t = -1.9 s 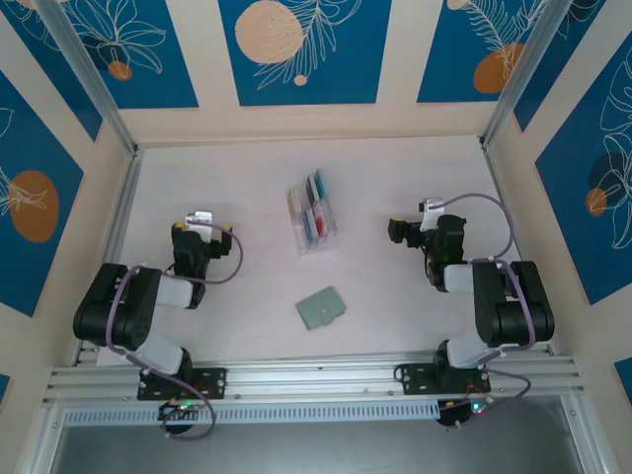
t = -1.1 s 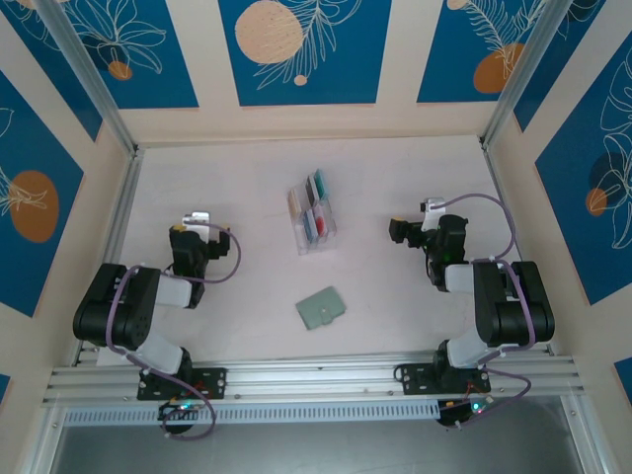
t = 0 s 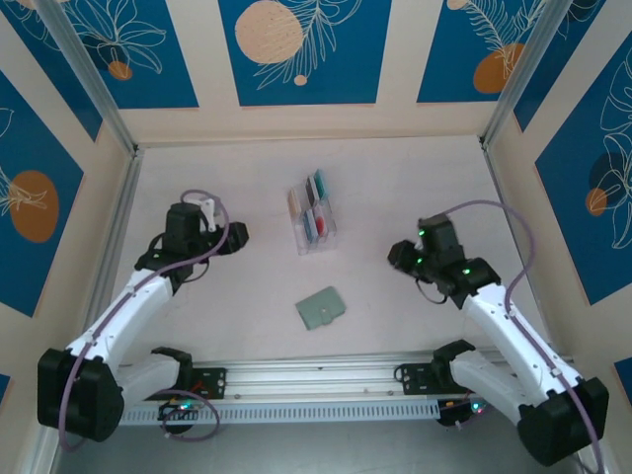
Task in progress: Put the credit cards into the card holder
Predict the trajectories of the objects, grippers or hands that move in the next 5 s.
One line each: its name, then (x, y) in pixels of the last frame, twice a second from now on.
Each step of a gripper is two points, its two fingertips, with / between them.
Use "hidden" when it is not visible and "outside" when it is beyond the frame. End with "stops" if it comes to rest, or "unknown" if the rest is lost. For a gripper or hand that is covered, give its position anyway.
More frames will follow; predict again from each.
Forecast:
robot's left gripper: (228, 233)/(245, 230) (286, 279)/(290, 279) (305, 304)/(307, 304) (311, 320)/(312, 320) (296, 293)/(301, 292) (301, 280)/(304, 279) (298, 283)/(301, 281) (294, 286)/(297, 285) (302, 288)/(305, 287) (311, 294)/(313, 294) (315, 294)/(316, 294)
robot's right gripper: (394, 253)/(401, 256) (348, 329)/(348, 329) (340, 326)/(340, 326) (337, 290)/(337, 290) (326, 280)/(336, 280) (318, 295)/(330, 294) (310, 299)/(325, 297) (316, 298)/(317, 298) (317, 297)/(317, 297) (322, 296)/(322, 296) (346, 293)/(349, 293)

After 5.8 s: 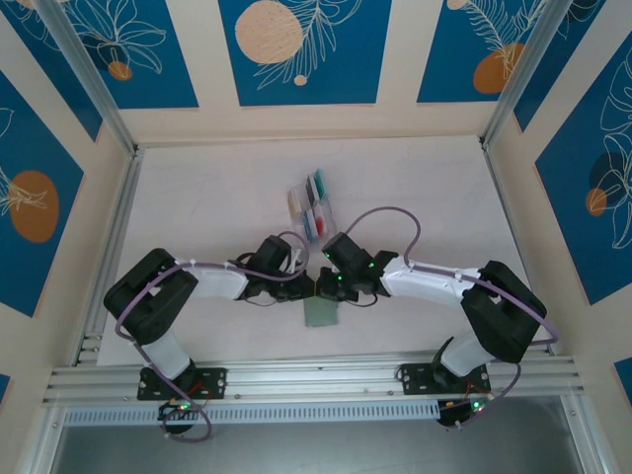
robot's left gripper: (315, 294)/(316, 294) (315, 294)/(316, 294) (315, 295)/(316, 294) (315, 295)/(316, 294) (311, 295)/(314, 294) (280, 290)/(284, 288) (265, 305)/(270, 302) (272, 294)/(276, 292) (288, 303)/(291, 302) (289, 307)/(291, 306) (287, 312)/(290, 311)
robot's right gripper: (320, 292)/(321, 292) (337, 302)/(348, 305) (327, 299)/(336, 301) (323, 293)/(328, 293) (325, 295)/(326, 295) (319, 289)/(320, 289) (290, 308)/(306, 303) (292, 306)/(298, 306) (303, 297)/(306, 297) (309, 290)/(319, 290) (324, 304)/(338, 302)

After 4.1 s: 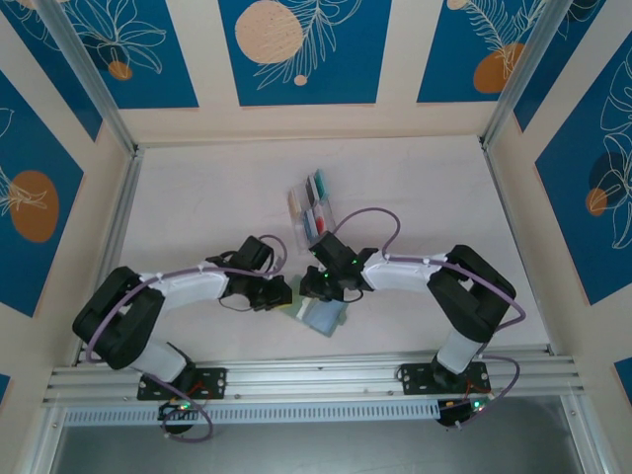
robot's left gripper: (289, 304)/(292, 303) (288, 309)/(290, 308) (287, 312)/(290, 312) (288, 313)/(290, 313) (293, 314)/(295, 313) (293, 315)/(295, 314) (290, 315)/(293, 313) (267, 322)/(274, 318) (239, 321)/(248, 315) (250, 276)/(258, 270) (287, 231)/(292, 228)
robot's right gripper: (303, 293)/(308, 295) (315, 293)/(326, 293) (324, 304)/(337, 302) (326, 303)/(326, 303) (303, 295)/(315, 293) (297, 299)/(321, 301) (292, 303)/(316, 305) (280, 297)/(303, 298) (275, 300)/(291, 299) (288, 244)/(305, 245) (307, 213)/(319, 212)

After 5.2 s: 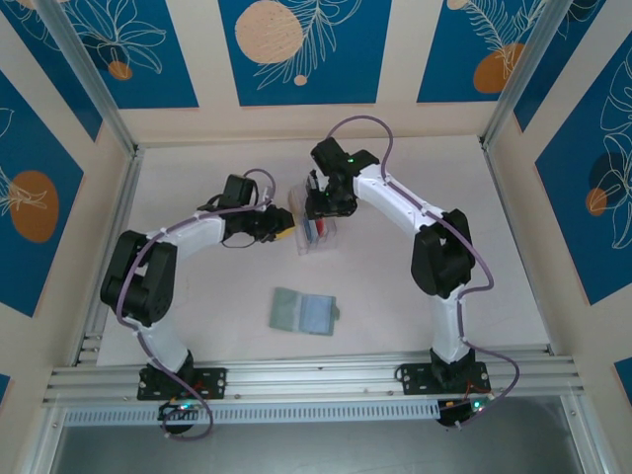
robot's left gripper: (292, 229)/(296, 226) (295, 230)/(299, 226) (298, 230)/(302, 226) (301, 233)/(305, 229) (305, 233)/(308, 230) stops
robot's right gripper: (314, 217)/(327, 215) (315, 219)/(328, 217) (312, 218)/(322, 216) (307, 220)/(318, 219) (304, 220)/(315, 220) (306, 219)/(315, 219) (307, 218)/(315, 218) (308, 217)/(314, 217) (315, 215)/(316, 215) (321, 212)/(323, 212) (325, 212)/(329, 212)

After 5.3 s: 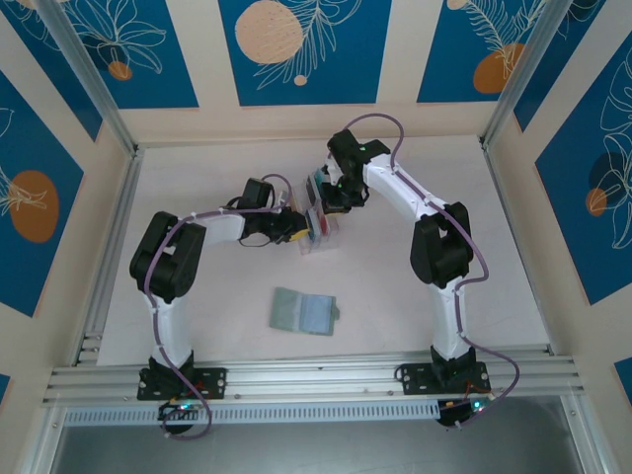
robot's left gripper: (308, 232)/(311, 229) (307, 232)/(311, 229) (308, 231)/(311, 228) (307, 231)/(311, 229) (307, 235)/(310, 232) (307, 235)/(310, 232) (307, 235)/(310, 232) (307, 236)/(310, 234) (302, 229)/(305, 227) (323, 212)/(323, 212) (327, 220)/(327, 220)
robot's right gripper: (328, 213)/(330, 213) (323, 216)/(330, 216) (315, 220)/(323, 220) (310, 222)/(321, 222) (310, 222)/(319, 222) (310, 221)/(318, 222) (312, 220)/(317, 220) (321, 214)/(322, 214) (327, 213)/(327, 213) (328, 212)/(329, 212) (332, 211)/(332, 211)

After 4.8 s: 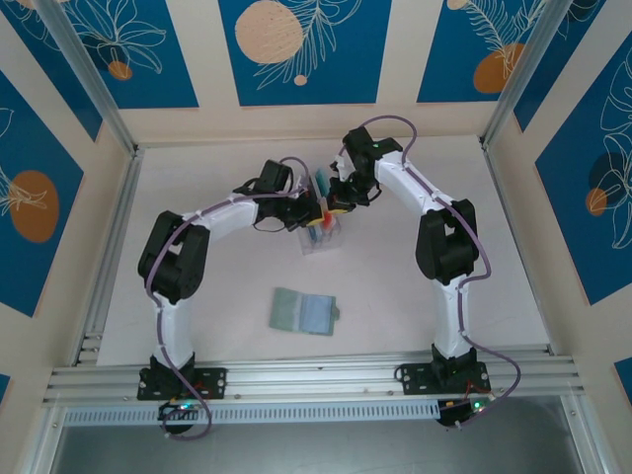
white card with red circles: (326, 214) (329, 216) (330, 216) (330, 216) (330, 216) (330, 216) (331, 214) (334, 209) (337, 204) (341, 200) (320, 268)
robot's left gripper: (325, 219)/(325, 219) (328, 219)/(328, 219) (329, 219)/(329, 219) (329, 219)/(329, 219) (329, 219)/(329, 219) (330, 219)/(330, 219) (330, 219)/(330, 219) (330, 219)/(330, 219) (327, 219)/(327, 219) (313, 224)/(315, 223) (286, 279)/(289, 278)
robot's right gripper: (331, 211)/(331, 211) (330, 210)/(335, 211) (330, 209)/(336, 210) (327, 208)/(332, 209) (329, 211)/(331, 211) (331, 210)/(331, 210) (335, 207)/(335, 207) (338, 202)/(338, 202) (340, 199)/(340, 199) (346, 192)/(346, 192) (326, 257)/(327, 257)

